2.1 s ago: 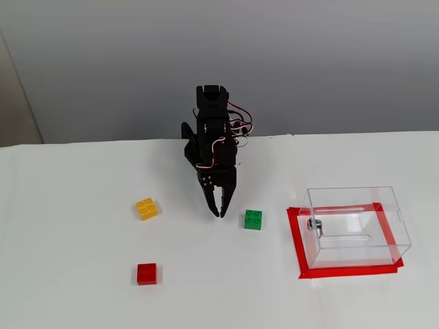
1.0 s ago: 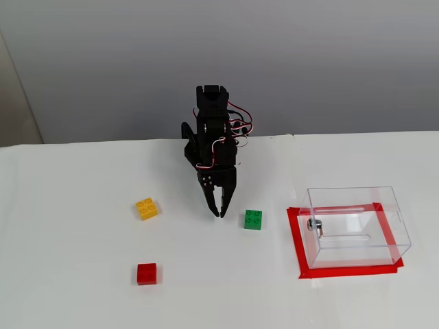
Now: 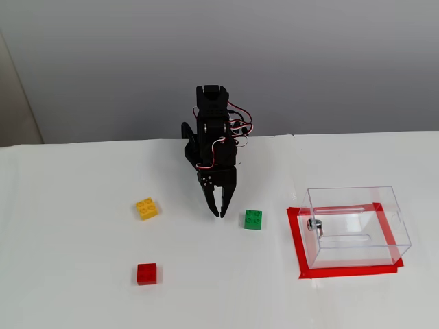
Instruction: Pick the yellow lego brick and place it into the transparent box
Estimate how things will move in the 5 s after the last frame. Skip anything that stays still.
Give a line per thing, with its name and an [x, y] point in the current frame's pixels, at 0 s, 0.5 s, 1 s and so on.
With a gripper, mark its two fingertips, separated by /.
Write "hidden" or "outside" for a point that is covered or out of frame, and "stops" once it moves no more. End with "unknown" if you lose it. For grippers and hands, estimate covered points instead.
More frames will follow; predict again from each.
black robot gripper: [218, 217]/[222, 217] [218, 217]/[222, 217] [218, 217]/[222, 217] [217, 217]/[222, 217] [203, 208]/[207, 209] [189, 198]/[193, 200] [174, 190]/[177, 192] [153, 186]/[155, 188] [134, 193]/[136, 195] [134, 197]/[136, 200] [137, 201]/[140, 207]

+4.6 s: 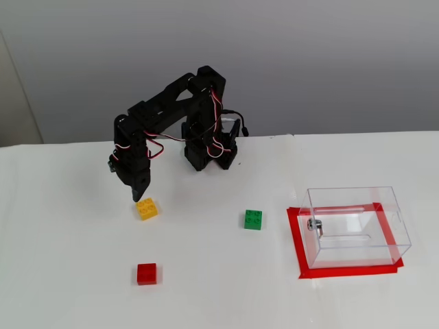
yellow lego brick: [147, 209] [147, 209] [147, 209] [147, 210] [147, 210] [149, 210] [148, 208] [147, 205] [183, 204] [230, 201] [278, 197]
black robot gripper: [134, 197]/[136, 202] [138, 202]/[141, 208] [142, 206]/[147, 215] [141, 205]/[152, 217] [141, 204]/[153, 218] [144, 206]/[151, 219] [142, 205]/[152, 217] [137, 203]/[153, 214] [170, 207]/[194, 211] [220, 206]/[242, 204] [270, 204]/[289, 196]

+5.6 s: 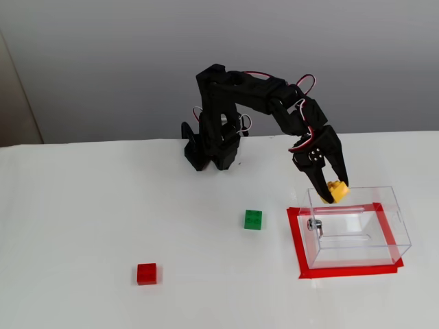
yellow lego brick: [335, 192] [361, 197] [366, 198] [349, 213] [335, 225] stops
black robot gripper: [331, 202]/[346, 186] [360, 207]/[373, 190] [366, 208]/[378, 191] [363, 212]/[378, 192] [361, 215]/[378, 192] [350, 204]/[359, 194] [302, 199]/[310, 195] [267, 200]/[273, 198] [237, 201]/[242, 202] [228, 205]/[232, 206] [222, 212]/[227, 213]

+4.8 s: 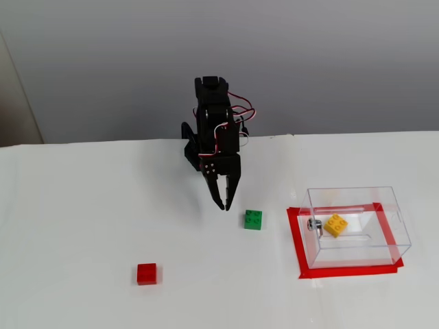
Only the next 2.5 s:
black robot gripper: [223, 210]/[227, 210] [222, 217]/[226, 217] stops

